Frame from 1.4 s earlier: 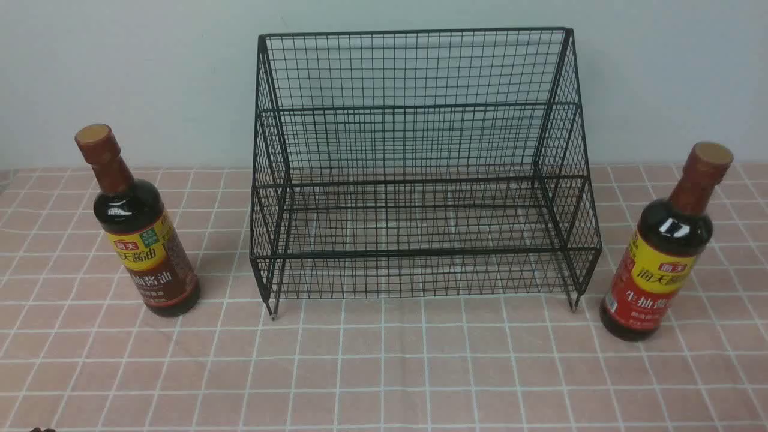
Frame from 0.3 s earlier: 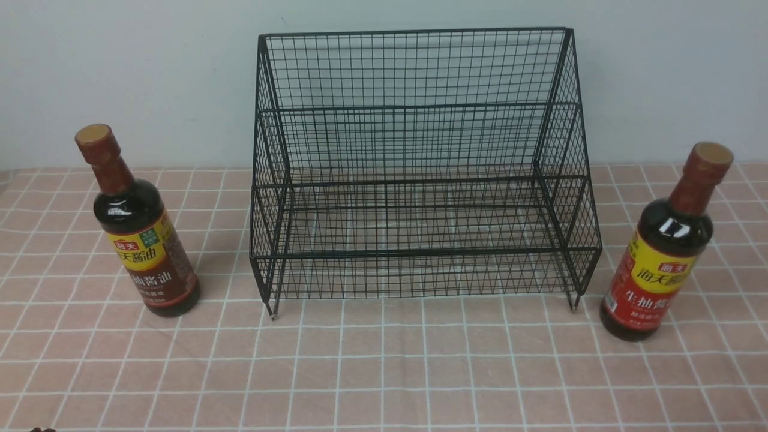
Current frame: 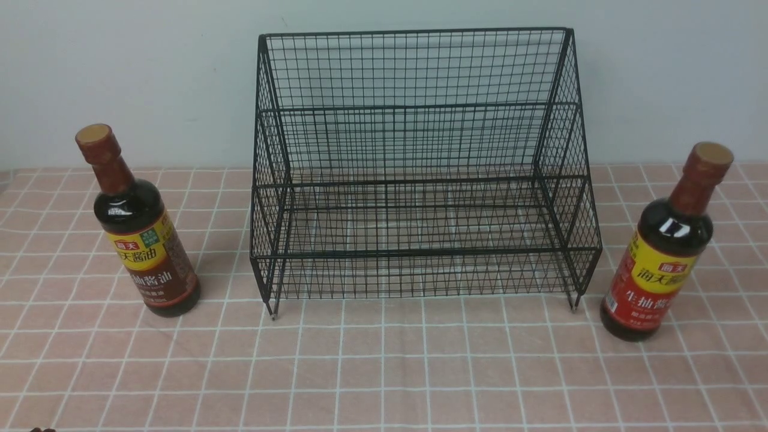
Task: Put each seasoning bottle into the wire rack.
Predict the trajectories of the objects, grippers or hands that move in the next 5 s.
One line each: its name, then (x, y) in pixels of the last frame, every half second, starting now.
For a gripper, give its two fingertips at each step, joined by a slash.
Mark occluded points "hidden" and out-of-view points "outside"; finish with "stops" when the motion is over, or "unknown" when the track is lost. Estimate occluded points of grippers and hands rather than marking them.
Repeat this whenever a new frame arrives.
soy sauce bottle with red label: (664, 246) (664, 246) (664, 246) (664, 246) (662, 246) (712, 127) (625, 66) (525, 82) (508, 122) (510, 148) (500, 148)
robot's right gripper: outside outside outside (695, 127)/(750, 128) (654, 173)/(688, 172) (737, 29)/outside outside outside (491, 19)/(515, 10) (494, 78)/(516, 69) (524, 13)/outside

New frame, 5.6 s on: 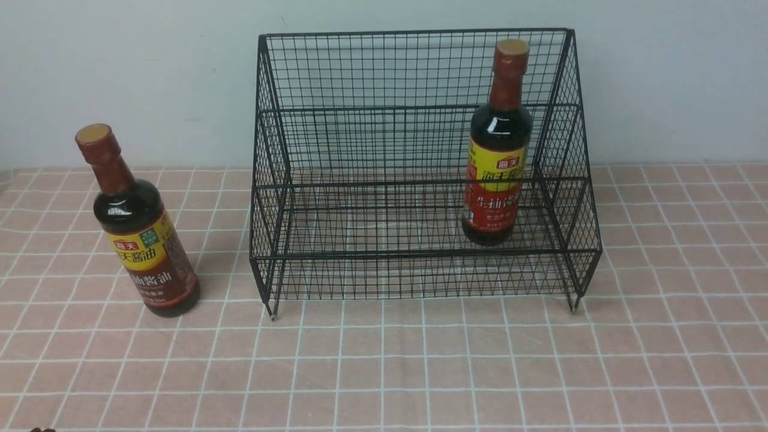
robot's left gripper: outside outside outside outside outside outside outside (24, 387)/(26, 387) outside (41, 107)/(69, 104) (90, 124)/(155, 117)

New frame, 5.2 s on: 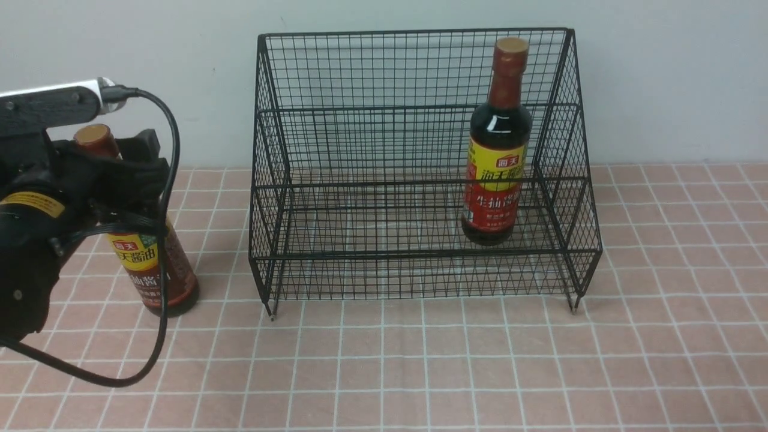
soy sauce bottle with brown label: (139, 226) (145, 226) (113, 128) (250, 119) (286, 161) (309, 189) (314, 194) stops
robot's left gripper: (100, 144)/(162, 136) (128, 158)/(155, 155) (74, 37)/(106, 34) outside (295, 68)/(322, 68) (306, 120)/(332, 122) (300, 102)/(337, 104) (275, 52)/(319, 53) (186, 55)/(190, 56) (21, 175)/(21, 175) outside

